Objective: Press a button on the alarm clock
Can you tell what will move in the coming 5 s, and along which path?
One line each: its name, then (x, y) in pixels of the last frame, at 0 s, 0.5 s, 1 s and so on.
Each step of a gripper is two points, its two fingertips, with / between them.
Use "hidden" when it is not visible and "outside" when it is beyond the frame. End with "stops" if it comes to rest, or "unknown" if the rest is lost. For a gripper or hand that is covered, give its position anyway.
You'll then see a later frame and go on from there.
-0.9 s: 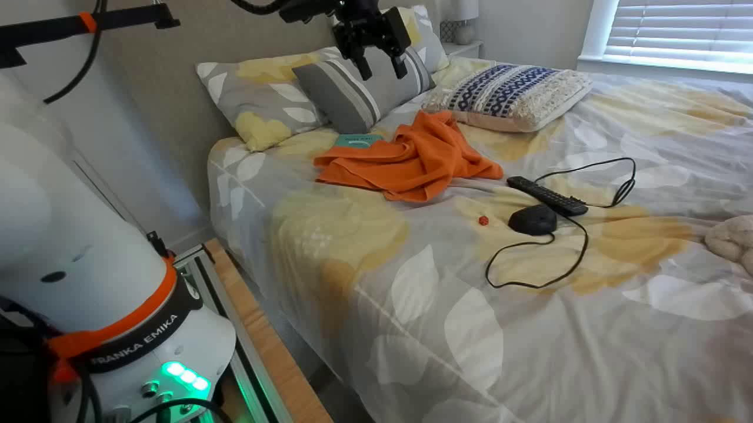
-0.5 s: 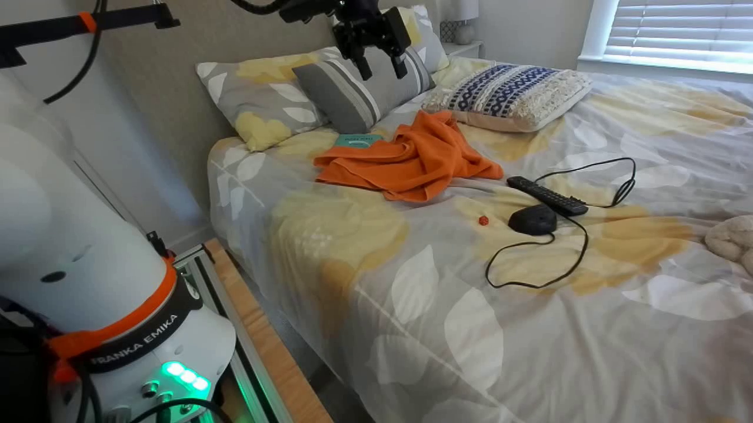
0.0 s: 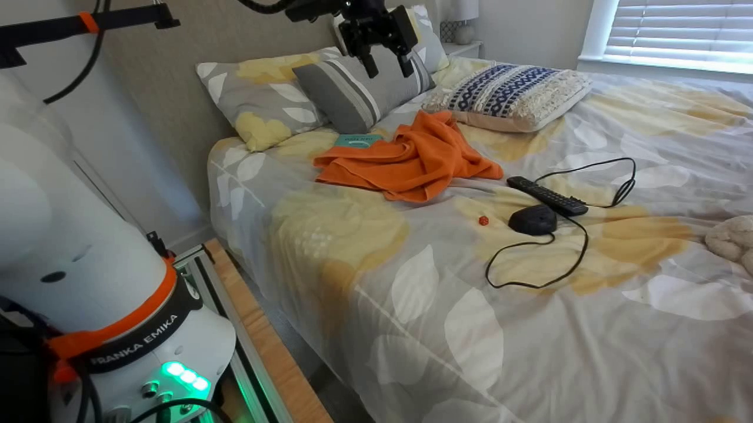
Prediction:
gripper: (410, 74)/(377, 76) (484, 95)/(446, 88) (527, 136)/(491, 121) (528, 133)/(492, 118) (527, 136)/(491, 120) (530, 158)/(501, 142) (529, 182)/(521, 176) (538, 191)/(537, 190) (541, 201)/(541, 201) (538, 205)/(538, 205) (538, 208)/(538, 208)

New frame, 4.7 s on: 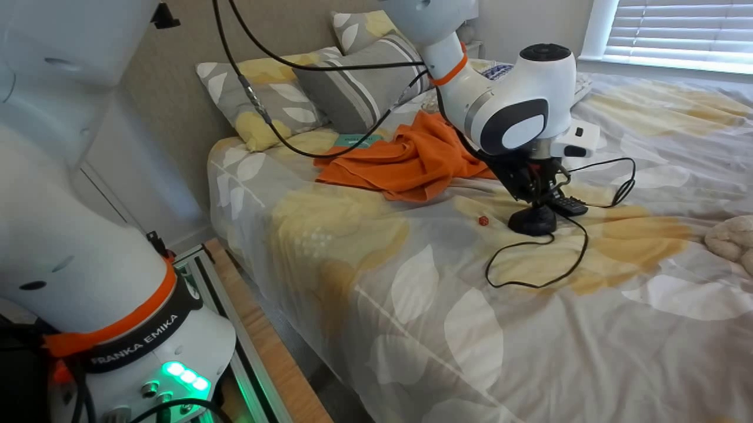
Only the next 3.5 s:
gripper: (538, 206)/(538, 206) (538, 209)/(538, 209) (542, 213)/(542, 212) (542, 215)/(542, 215) (549, 214)/(549, 214) (565, 187)/(565, 187) (544, 160)/(533, 153) (529, 142)/(500, 131)

